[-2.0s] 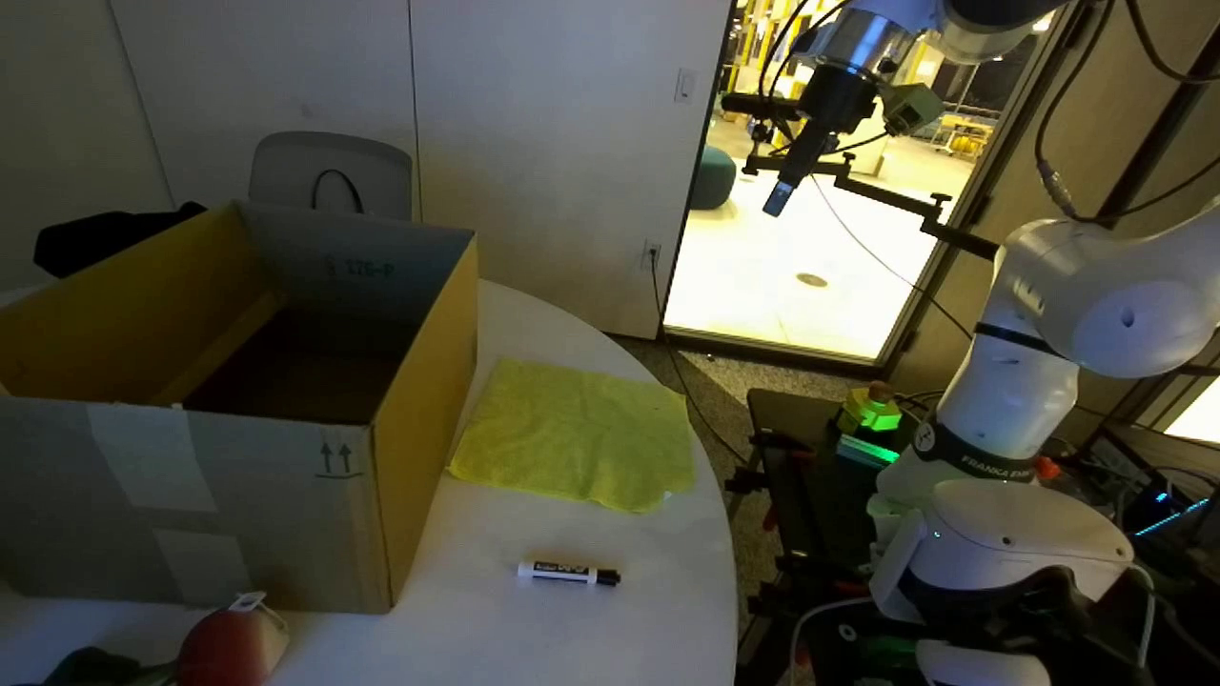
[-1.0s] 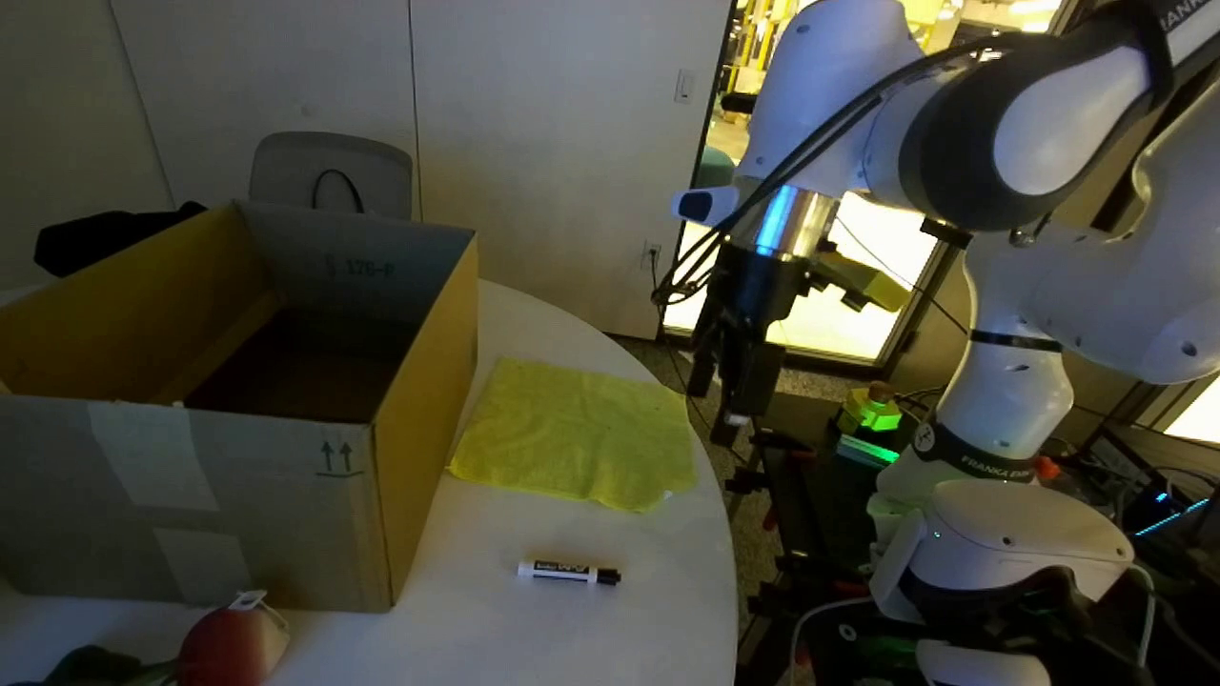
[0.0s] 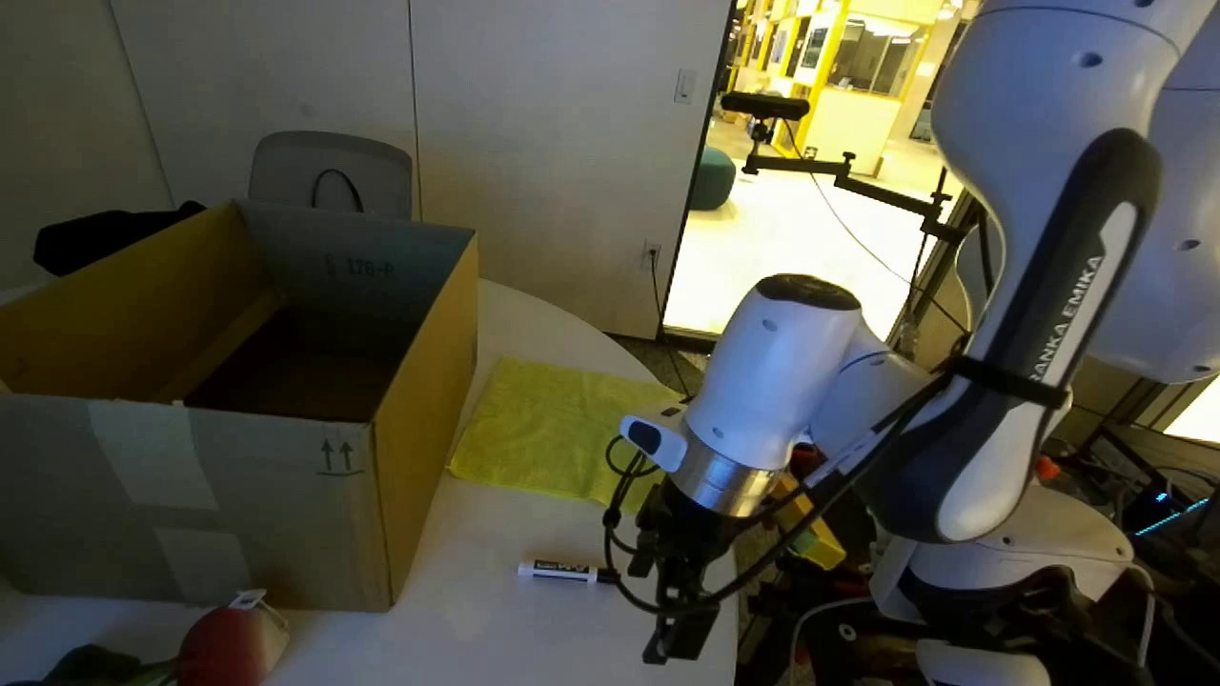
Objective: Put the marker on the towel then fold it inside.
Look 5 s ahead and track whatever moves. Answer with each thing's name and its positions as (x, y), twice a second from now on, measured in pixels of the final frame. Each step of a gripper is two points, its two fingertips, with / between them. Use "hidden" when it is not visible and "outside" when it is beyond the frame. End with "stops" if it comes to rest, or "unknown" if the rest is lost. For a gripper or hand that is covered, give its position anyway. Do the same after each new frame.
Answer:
white marker with black cap: (568, 574) (568, 574) (568, 574) (567, 586) (566, 589) (582, 564) (607, 501) (604, 421) (600, 419) (597, 431) (597, 431)
gripper: (638, 579)/(656, 660) (584, 571)/(596, 648) (591, 571)/(609, 644) (584, 553)/(601, 622) (574, 563)/(585, 619) (579, 562)/(582, 579) (612, 496)/(615, 511) (609, 418)/(607, 431) (606, 420)/(602, 432) (602, 419)/(594, 444) (592, 395)/(577, 440)

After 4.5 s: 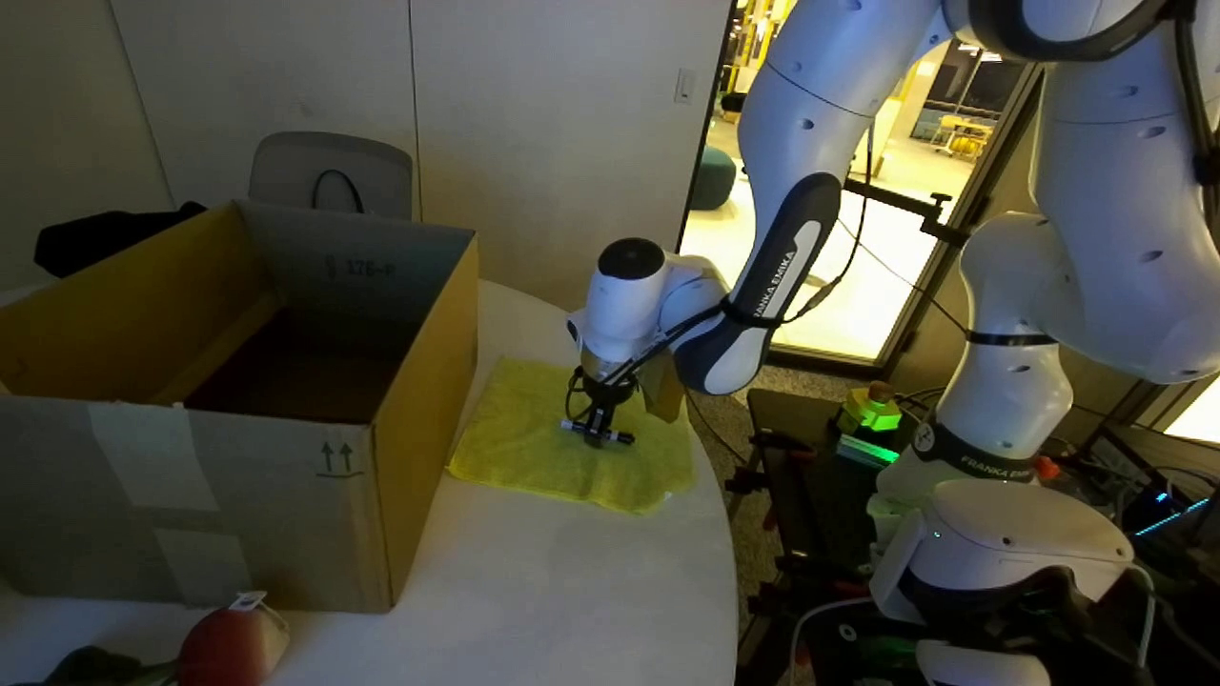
yellow towel: (576, 434) (576, 434) (576, 434) (576, 434) (573, 435) (570, 437) (571, 430) (575, 418) (583, 411) (590, 404) (593, 402)
gripper: (602, 421)/(595, 444) (593, 394)/(578, 439) (604, 451)/(596, 499) (616, 487)/(611, 534) (605, 482)/(598, 526) (596, 500)/(593, 520) (596, 492)/(595, 492) (609, 392)/(609, 392) (641, 375)/(639, 377) (653, 379)/(630, 390) (635, 374)/(603, 396)

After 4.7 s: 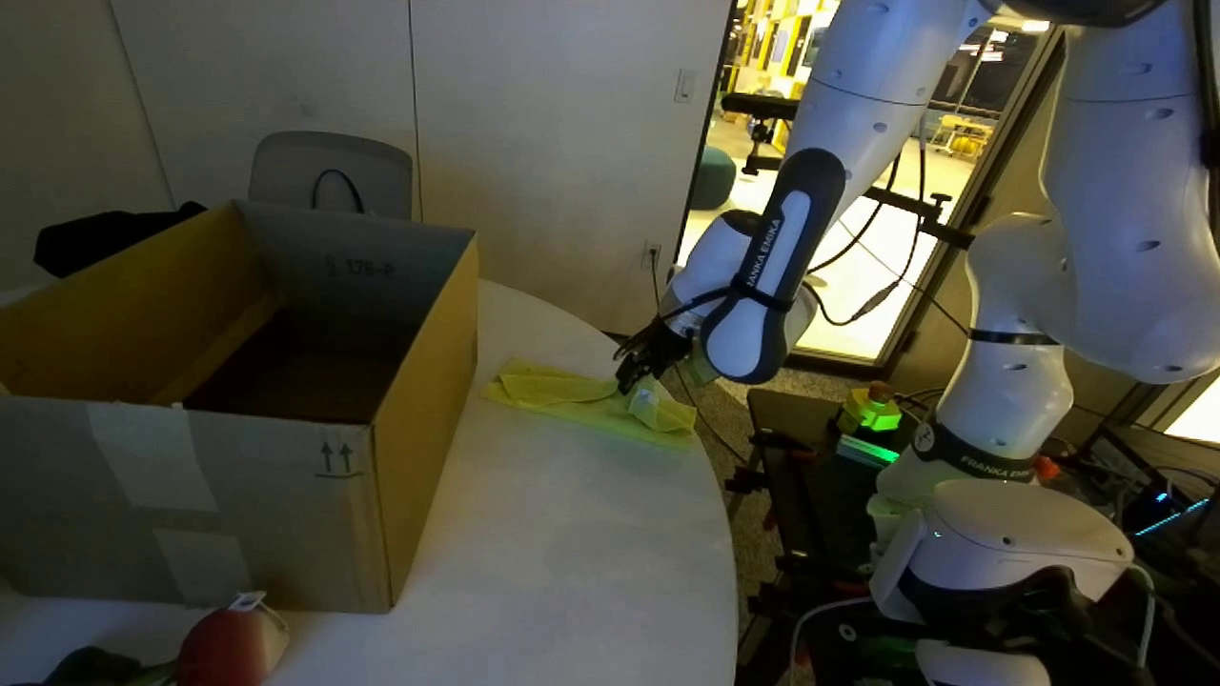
yellow towel: (593, 402) (593, 402) (593, 402) (593, 402) (589, 400) (589, 395) (587, 354) (573, 278) (493, 168) (380, 184) (314, 331)
gripper: (651, 376)/(623, 391) (628, 380)/(599, 405) (620, 395)/(596, 425) (605, 403)/(586, 434) (599, 406)/(584, 436) (598, 404)/(592, 418) (589, 356)/(585, 363) (570, 242)/(563, 247) (500, 96)/(489, 97) (379, 124)/(363, 127) (338, 255)/(309, 268)

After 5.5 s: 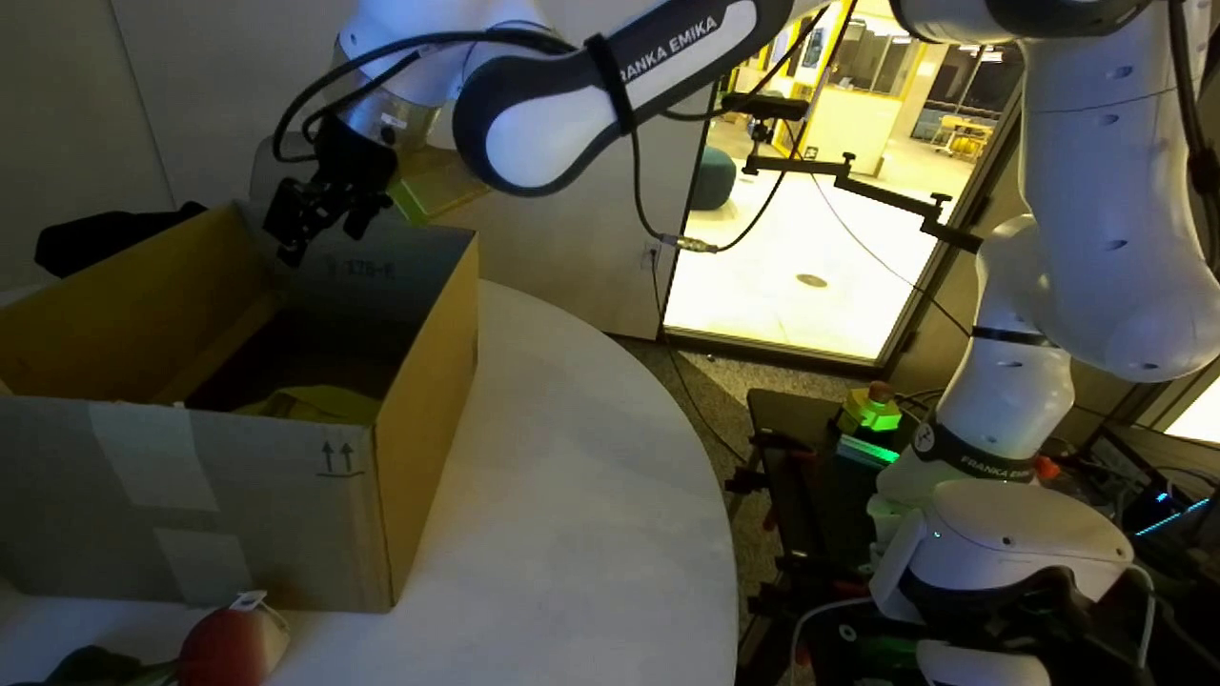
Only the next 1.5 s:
gripper: (348, 232)/(290, 257) (465, 181)/(425, 196) (617, 203)/(598, 216) (737, 246)/(727, 259)

